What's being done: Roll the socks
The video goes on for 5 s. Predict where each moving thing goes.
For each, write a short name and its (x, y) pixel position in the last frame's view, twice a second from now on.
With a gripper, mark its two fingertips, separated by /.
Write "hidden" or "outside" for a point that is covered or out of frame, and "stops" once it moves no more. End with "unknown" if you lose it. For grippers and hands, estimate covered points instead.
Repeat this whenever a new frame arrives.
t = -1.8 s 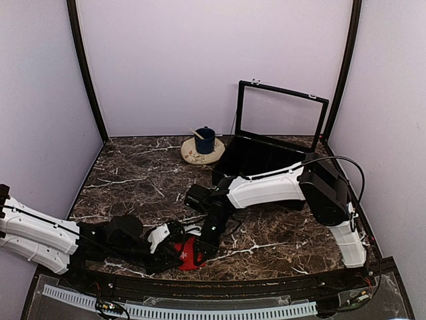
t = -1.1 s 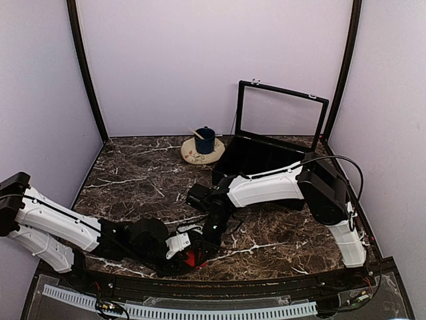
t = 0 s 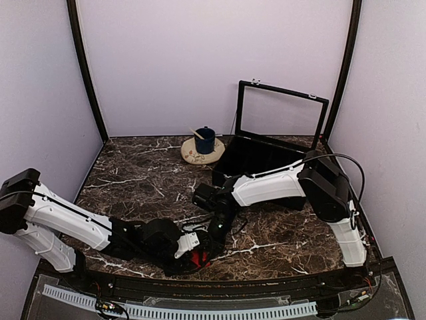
red socks: (195, 255) (198, 255) (200, 255) (201, 255) (201, 253) (202, 250) (200, 248) stops
robot's left gripper: (192, 257)/(196, 267) (196, 258)/(199, 267) (198, 260)/(200, 269) (200, 263)/(201, 265) (200, 260)/(201, 262) (200, 260)/(200, 261) (200, 257)/(200, 258) stops
robot's right gripper: (202, 263)/(202, 262) (206, 262)/(206, 261) (207, 261)/(208, 260) (208, 260)/(209, 259) (212, 254)/(214, 251) (221, 242)/(223, 239) (224, 239)/(227, 234) (218, 255)/(220, 247) (208, 261)/(209, 250) (207, 260)/(207, 253) (205, 256)/(205, 254)

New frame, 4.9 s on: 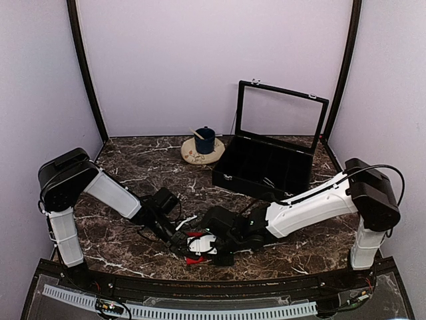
robot's left gripper: (197, 258)/(197, 258) (193, 251)/(195, 253) (181, 237)/(185, 241) (169, 229)/(174, 234) (171, 232)/(176, 238) (178, 244)/(182, 253) (188, 246)/(191, 258) (190, 249)/(193, 261) (193, 254)/(194, 257) stops
robot's right gripper: (205, 256)/(205, 254) (204, 255)/(204, 253) (202, 253)/(203, 252) (200, 254)/(200, 253) (200, 252)/(200, 251) (201, 251)/(202, 250) (202, 254)/(203, 253) (204, 254)/(204, 253) (204, 253)/(205, 253) (205, 252)/(206, 251) (208, 246)/(210, 244)

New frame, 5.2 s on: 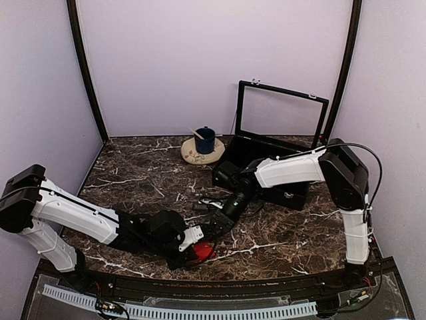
red socks: (200, 251) (196, 248) (193, 247) (192, 253) (191, 257) (190, 258) (188, 259) (186, 259) (182, 257) (185, 254) (189, 249)
robot's left gripper: (195, 255)/(196, 258) (190, 250)/(192, 252) (189, 252)/(190, 253) (186, 259)/(188, 260) (187, 262)/(188, 263) (186, 263)/(187, 264) (186, 264)/(187, 264) (177, 252)/(181, 253) (162, 231)/(167, 233) (161, 235)/(165, 237) (165, 238)/(169, 241)
robot's right gripper: (209, 239)/(211, 237) (217, 235)/(220, 233) (223, 231)/(227, 225) (212, 247)/(213, 238) (201, 262)/(201, 250) (198, 267)/(197, 256) (195, 265)/(194, 258) (194, 261)/(194, 259) (191, 260)/(191, 259) (191, 259)/(191, 258) (200, 248)/(201, 247)

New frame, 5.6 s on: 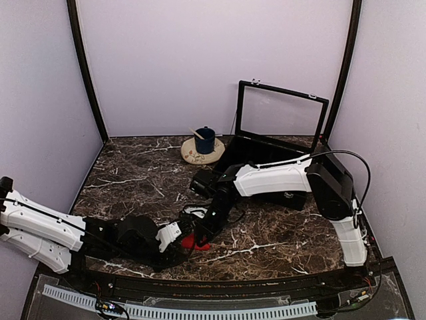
red socks: (195, 242) (200, 246) (206, 247) (208, 247) (209, 248) (212, 250) (214, 251) (213, 253) (211, 254) (205, 250) (207, 215)
robot's left gripper: (182, 248)/(187, 257) (191, 246)/(195, 256) (196, 249)/(199, 259) (199, 251)/(201, 262) (200, 250)/(202, 261) (206, 255)/(207, 258) (207, 257)/(208, 259) (208, 257)/(209, 260) (208, 256)/(209, 258) (203, 251)/(204, 252) (206, 222)/(208, 223)
robot's right gripper: (200, 246)/(201, 245) (202, 252)/(203, 251) (207, 254)/(208, 253) (208, 255)/(209, 255) (208, 256)/(209, 255) (212, 256)/(213, 256) (213, 257)/(215, 257) (214, 256)/(219, 255) (218, 243)/(224, 242) (222, 228)/(229, 225) (229, 212)/(236, 210)

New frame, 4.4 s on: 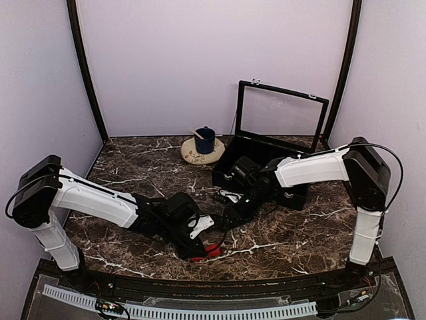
red socks: (206, 252) (206, 222) (215, 178) (224, 157) (224, 162) (228, 165) (230, 166) (230, 168) (230, 169) (228, 172) (224, 177)
black box with glass lid: (267, 157) (267, 157) (267, 157) (267, 157) (267, 157) (267, 157) (267, 157) (267, 157) (266, 158) (264, 160) (261, 164)
robot's left gripper: (204, 252)/(205, 254) (204, 228)/(206, 230) (211, 172)/(213, 172) (220, 157)/(222, 158) (220, 162)/(221, 162) (224, 165)/(226, 166) (227, 167)/(229, 168) (226, 169)/(228, 170) (225, 172)/(227, 173) (223, 175)/(224, 176) (217, 180)/(218, 181)
robot's right gripper: (222, 230)/(229, 227) (228, 215)/(235, 212) (248, 186)/(256, 184) (273, 173)/(283, 172) (275, 174)/(284, 174) (274, 172)/(283, 171) (273, 173)/(282, 172) (269, 176)/(277, 174) (266, 177)/(274, 176) (261, 180)/(270, 178) (257, 185)/(265, 184)

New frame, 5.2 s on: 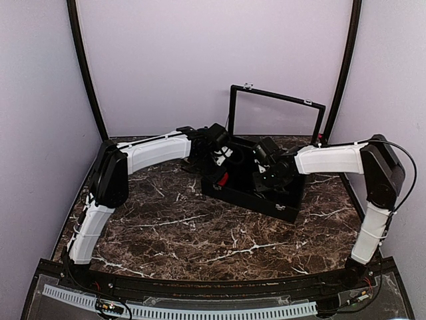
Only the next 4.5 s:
red socks: (222, 179) (223, 180) (224, 182) (225, 184) (225, 187) (224, 189) stops
robot's left gripper: (215, 182)/(217, 183) (217, 185)/(219, 186) (219, 187)/(220, 188) (220, 190)/(221, 191) (218, 196)/(219, 197) (218, 195)/(222, 198) (216, 192)/(224, 198) (214, 191)/(222, 196) (209, 188)/(218, 194) (192, 162)/(204, 167)
robot's right gripper: (255, 187)/(265, 186) (256, 188)/(266, 186) (259, 185)/(269, 183) (260, 182)/(270, 180) (260, 181)/(270, 178) (260, 180)/(270, 177) (258, 177)/(269, 174) (259, 177)/(269, 174) (258, 174)/(268, 172) (256, 168)/(267, 165)

